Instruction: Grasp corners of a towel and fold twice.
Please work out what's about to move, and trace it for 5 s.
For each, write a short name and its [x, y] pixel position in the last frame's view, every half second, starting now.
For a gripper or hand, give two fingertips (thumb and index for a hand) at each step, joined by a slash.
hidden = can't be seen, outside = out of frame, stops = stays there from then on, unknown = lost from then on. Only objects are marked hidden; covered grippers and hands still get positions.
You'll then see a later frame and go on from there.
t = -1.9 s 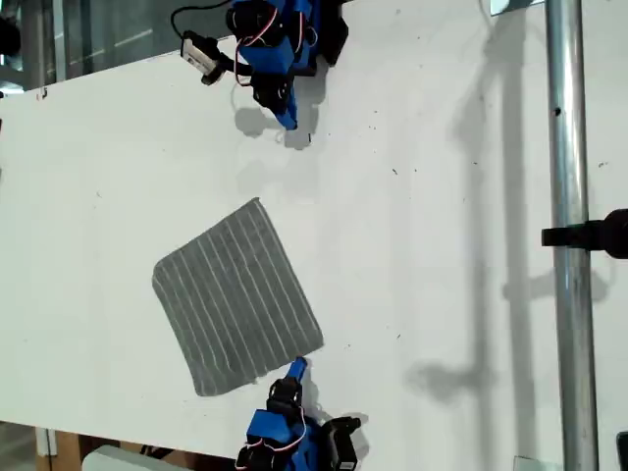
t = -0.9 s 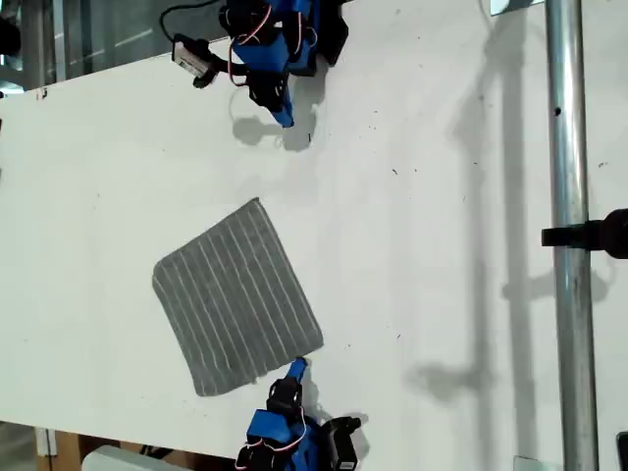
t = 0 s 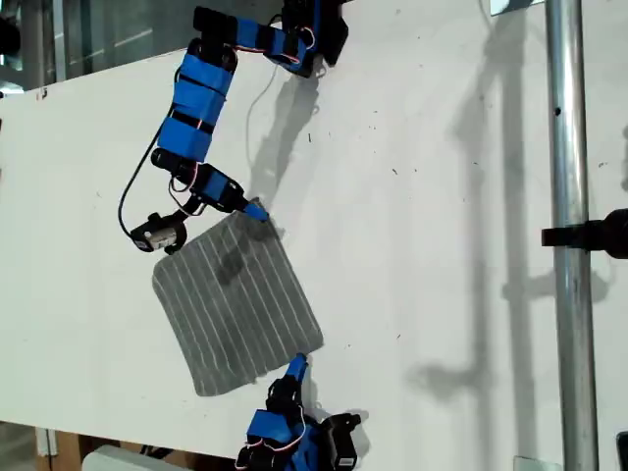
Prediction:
gray striped towel: [237, 299] [237, 299] [237, 299] [235, 302] [234, 303] [234, 303] [234, 303] [234, 300] [269, 284] [313, 275] [318, 279]
human hand: outside outside [617, 136]/[611, 106] [622, 127]/[613, 109] [626, 122]/[616, 112] [626, 121]/[618, 113] [626, 119]/[620, 111] outside outside outside outside
robot's left gripper: [303, 360]/[303, 356] [297, 389]/[297, 381] [299, 379]/[304, 364] [299, 381]/[302, 365] [285, 360]/[289, 348] [290, 339]/[300, 318] [297, 338]/[307, 316] [300, 330]/[301, 329] [330, 344]/[330, 343] [370, 357]/[370, 357] [365, 364]/[365, 364]
robot's right gripper: [241, 204]/[224, 189] [239, 206]/[221, 192] [245, 207]/[226, 193] [243, 211]/[236, 206] [243, 213]/[242, 212] [244, 213]/[244, 213] [245, 213]/[245, 213] [250, 207]/[250, 207] [293, 191]/[293, 191] [356, 158]/[356, 158] [345, 169]/[344, 169]

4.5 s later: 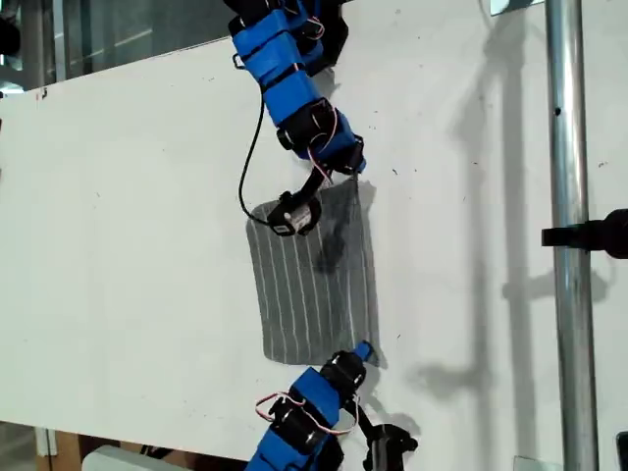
gray striped towel: [312, 275] [319, 278] [295, 288] [267, 290] [284, 288] [286, 289] [289, 290] [292, 291] [295, 292] [295, 295] [296, 298]
robot's left gripper: [367, 356]/[367, 355] [368, 365]/[368, 364] [284, 363]/[284, 363] [245, 361]/[246, 361] [289, 357]/[290, 357] [303, 362]/[303, 362] [316, 374]/[316, 367] [326, 374]/[326, 365] [312, 361]/[312, 358] [338, 384]/[341, 381] [348, 392]/[351, 389]
robot's right gripper: [354, 158]/[353, 158] [348, 167]/[348, 167] [258, 200]/[258, 200] [206, 210]/[206, 210] [266, 207]/[266, 207] [280, 204]/[279, 204] [269, 178]/[254, 161] [256, 146]/[249, 123] [259, 159]/[252, 137] [267, 186]/[265, 160] [272, 232]/[275, 208]

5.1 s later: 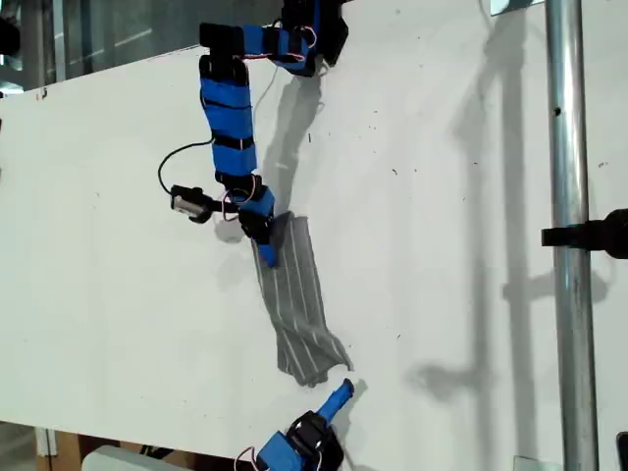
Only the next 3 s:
gray striped towel: [296, 298] [295, 264] [294, 229] [292, 198] [292, 205] stops
robot's left gripper: [348, 392]/[351, 389] [347, 391]/[351, 389] [344, 387]/[347, 385] [344, 387]/[347, 384] [345, 383]/[348, 378] [337, 369]/[337, 360] [332, 368]/[338, 366]
robot's right gripper: [272, 241]/[276, 219] [267, 195]/[267, 194] [255, 144]/[255, 143] [272, 222]/[273, 210] [225, 198]/[227, 188] [270, 131]/[270, 131] [291, 125]/[295, 118]

